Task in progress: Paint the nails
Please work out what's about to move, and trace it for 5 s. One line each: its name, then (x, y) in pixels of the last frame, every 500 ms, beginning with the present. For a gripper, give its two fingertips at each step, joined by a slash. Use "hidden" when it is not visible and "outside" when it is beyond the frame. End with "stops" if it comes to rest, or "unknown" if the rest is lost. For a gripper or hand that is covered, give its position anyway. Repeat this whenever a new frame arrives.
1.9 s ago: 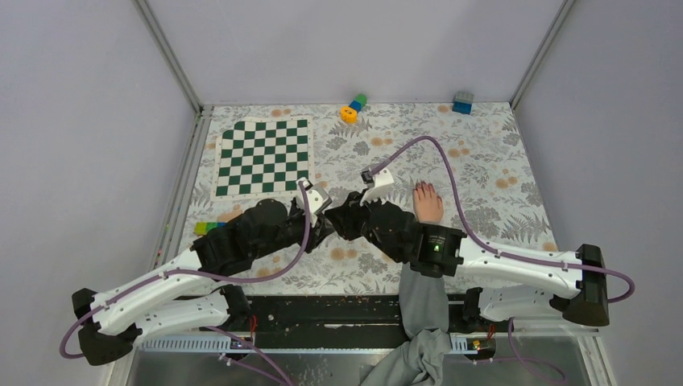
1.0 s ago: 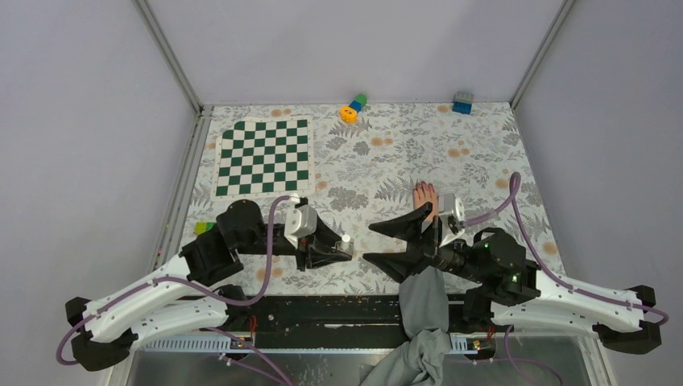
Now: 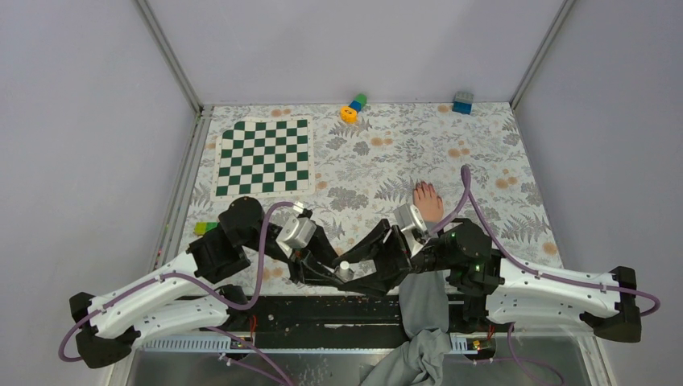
clear nail polish bottle with white cap: (344, 272) (341, 270) (342, 252) (336, 230) (331, 219) (340, 217) (352, 263) (345, 286) (344, 290) (343, 292) (343, 273)
robot's left gripper: (353, 277)/(350, 285) (352, 279)/(349, 287) (351, 255)/(350, 263) (341, 225)/(344, 231) (334, 217)/(338, 222) (340, 219)/(344, 225) (357, 264)/(355, 272) (353, 289)/(349, 296) (350, 294)/(345, 301) (350, 294)/(345, 302) (351, 275)/(348, 283)
robot's right gripper: (337, 286)/(332, 262) (334, 274)/(332, 267) (332, 249)/(333, 244) (333, 216)/(337, 213) (330, 206)/(334, 204) (356, 202)/(374, 194) (359, 258)/(363, 226) (356, 307)/(344, 275) (353, 310)/(340, 278) (344, 294)/(340, 285) (340, 272)/(340, 266)

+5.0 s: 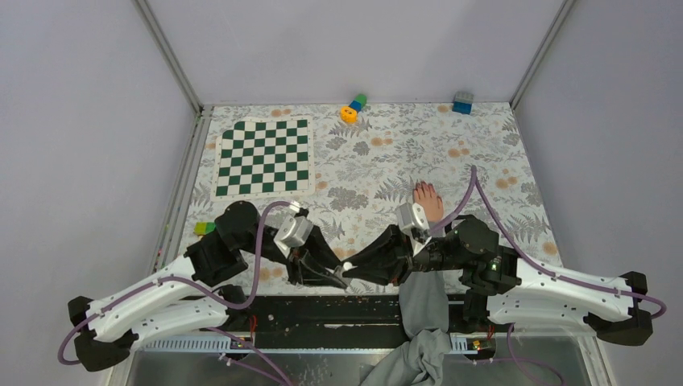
clear nail polish bottle with white cap: (343, 273) (332, 237) hidden (331, 218) (342, 232) (349, 258) (347, 269) (345, 276) (341, 271) (341, 239) (337, 231)
robot's left gripper: (351, 274)/(348, 283) (340, 233)/(343, 239) (324, 218)/(329, 223) (331, 212)/(335, 217) (350, 231)/(352, 238) (356, 263)/(354, 271) (353, 279)/(349, 287) (352, 280)/(348, 288) (351, 274)/(348, 282) (349, 240)/(351, 247) (337, 233)/(341, 238)
robot's right gripper: (340, 271)/(340, 265) (327, 226)/(330, 223) (321, 210)/(325, 208) (323, 207)/(346, 201) (347, 220)/(366, 203) (353, 271)/(353, 234) (342, 295)/(335, 265) (341, 286)/(337, 269) (338, 267)/(337, 264) (335, 232)/(336, 229) (337, 223)/(340, 223)

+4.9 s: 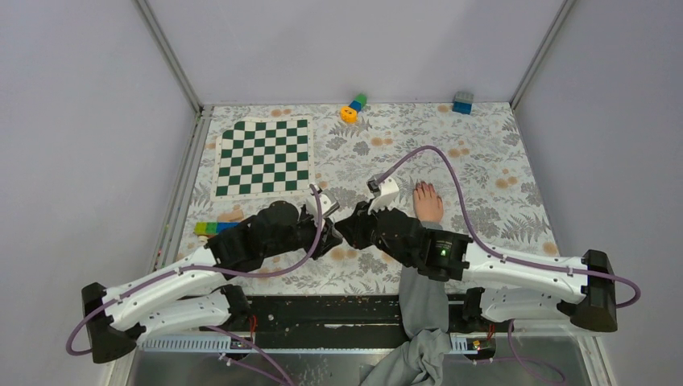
clear nail polish bottle with white cap: (336, 231) (341, 229) (344, 229) (345, 233) hidden hidden hidden (386, 209) stops
robot's left gripper: (337, 233)/(341, 238) (346, 227)/(349, 233) (349, 230)/(353, 236) (349, 232)/(353, 238) (345, 218)/(362, 249) (310, 184)/(336, 207) (273, 174)/(304, 187) (274, 176)/(305, 190) (273, 176)/(304, 189) (272, 176)/(303, 189) (264, 174)/(297, 186)
robot's right gripper: (337, 223)/(339, 223) (341, 221)/(359, 215) (342, 225)/(355, 219) (344, 224)/(349, 222) (355, 217)/(359, 215) (393, 207)/(397, 206) (388, 201)/(392, 200) (383, 202)/(387, 201) (384, 204)/(390, 201) (377, 206)/(399, 198) (378, 202)/(404, 193)

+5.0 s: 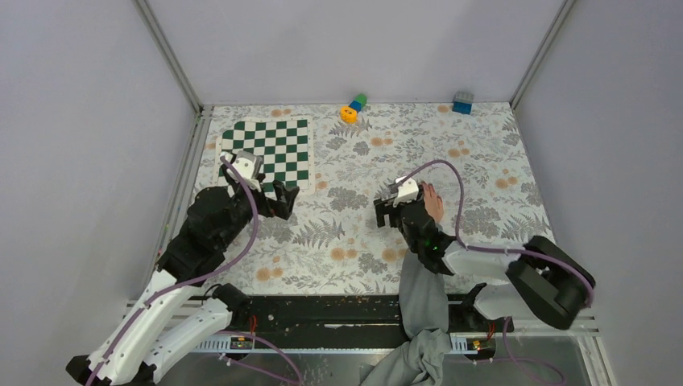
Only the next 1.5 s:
robot's left gripper: (265, 175)/(298, 186) (233, 184)/(268, 185) (213, 191)/(247, 186) (204, 189)/(239, 184)
robot's right gripper: (378, 203)/(404, 194) (413, 193)/(442, 191) (452, 189)/(482, 196) (475, 189)/(506, 197)

